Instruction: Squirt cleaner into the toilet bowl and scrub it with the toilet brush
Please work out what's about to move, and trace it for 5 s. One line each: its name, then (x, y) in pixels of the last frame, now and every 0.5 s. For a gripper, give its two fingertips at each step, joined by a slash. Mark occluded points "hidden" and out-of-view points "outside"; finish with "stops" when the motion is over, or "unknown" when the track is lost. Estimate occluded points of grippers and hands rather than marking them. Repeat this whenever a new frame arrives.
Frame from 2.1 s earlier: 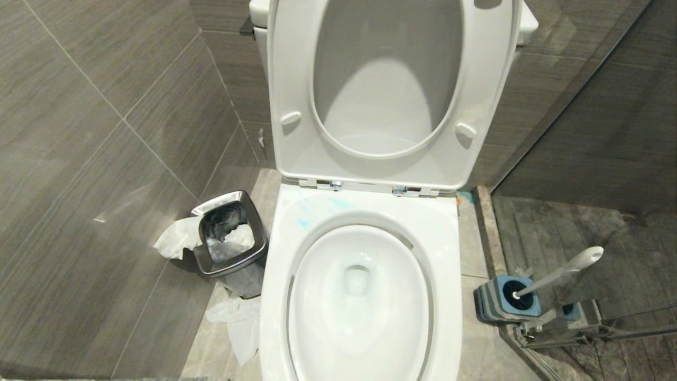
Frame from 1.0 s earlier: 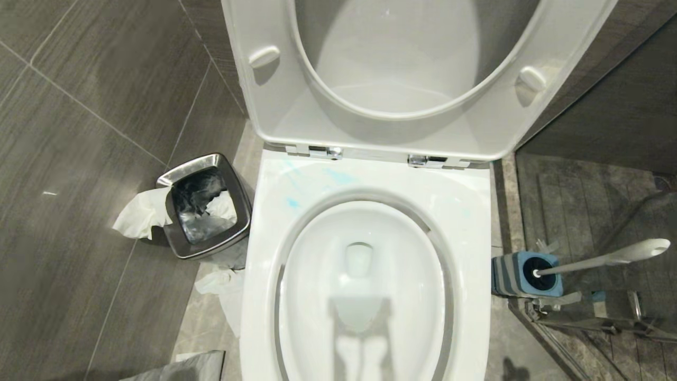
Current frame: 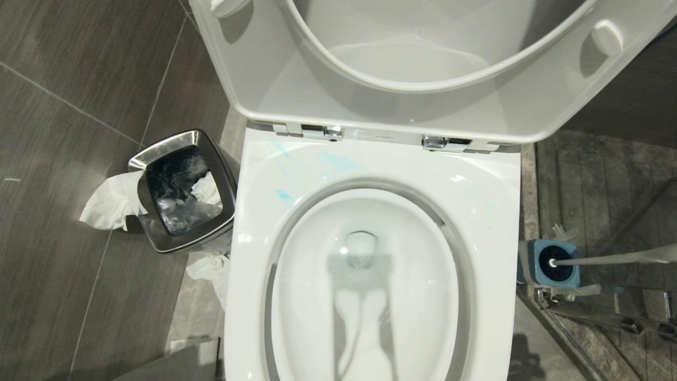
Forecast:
robot's right gripper: outside outside outside outside outside (561, 247)/(561, 248) (536, 231)/(536, 231) (526, 232)/(527, 232) (516, 230)/(529, 233) (494, 222)/(523, 224) (479, 209)/(513, 209)

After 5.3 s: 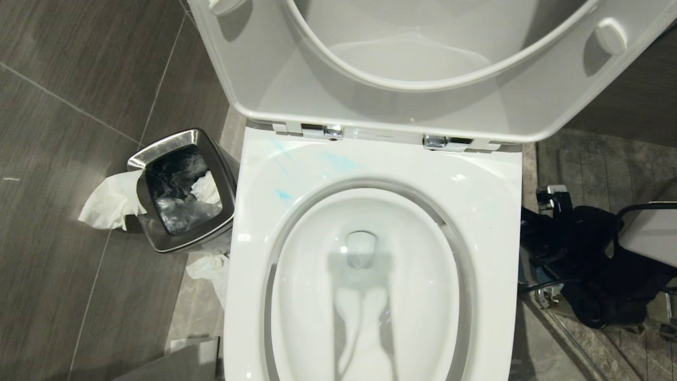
robot's right gripper: (476, 206)/(511, 206) (466, 191)/(501, 189) (449, 180)/(483, 177) (444, 183)/(479, 176) (444, 173)/(480, 164) (440, 170)/(476, 159) (446, 163)/(482, 152) (446, 160)/(482, 149) (446, 157)/(482, 146) (445, 159)/(478, 149) (452, 158)/(470, 153)

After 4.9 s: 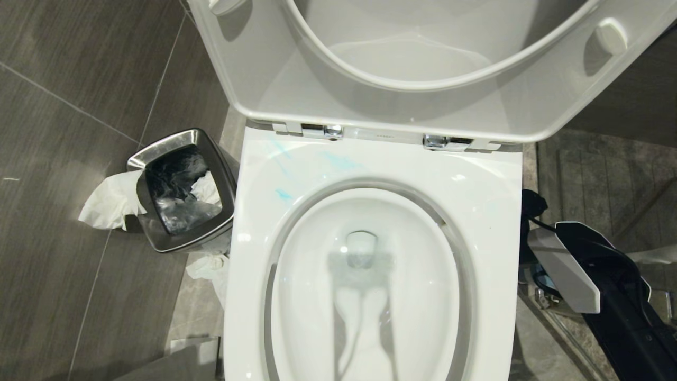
white cleaner bottle with orange cap: hidden hidden hidden hidden (556, 117) (597, 115) (639, 145) (655, 185) (671, 225) (673, 228) (672, 220)
robot's right gripper: (452, 158)/(470, 152) (454, 158)/(471, 153) (476, 144)/(494, 139) (494, 131)/(514, 126) (540, 104)/(565, 100) (596, 97)/(625, 92) outside outside outside outside outside

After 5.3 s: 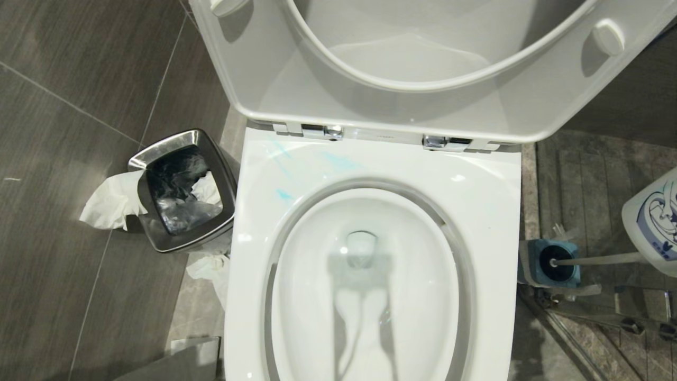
white cleaner bottle with orange cap: (672, 215) (671, 216) (670, 220) (668, 222) (667, 221) (666, 220) (660, 215) (624, 191) (552, 204) (490, 214) (470, 208)
robot's right gripper: outside outside outside outside outside outside outside (637, 161)/(674, 152) (524, 191)/(560, 178) (472, 211)/(501, 192) (457, 209)/(477, 183)

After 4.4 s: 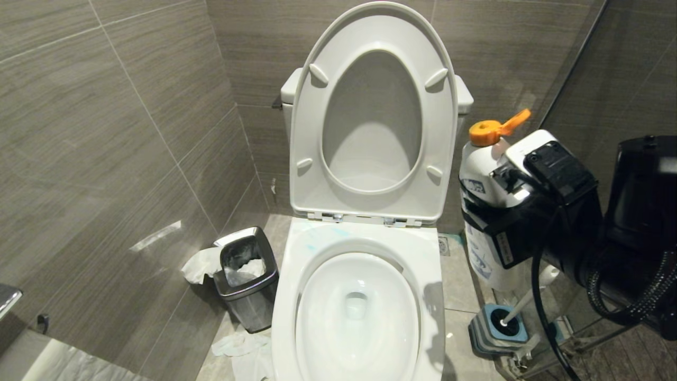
white cleaner bottle with orange cap: (494, 215) (474, 209) (463, 205) (464, 203) (464, 194) (458, 185) (451, 179) (445, 179) (433, 171) (423, 166) (427, 164)
robot's right gripper: (475, 204)/(506, 188) (461, 211)/(483, 186) (453, 205)/(464, 178) (457, 210)/(458, 182) (470, 204)/(466, 176) (464, 190)/(455, 165) (459, 185)/(448, 161) (453, 186)/(442, 162) (442, 178)/(433, 153) (431, 173)/(423, 148) (427, 174)/(433, 147)

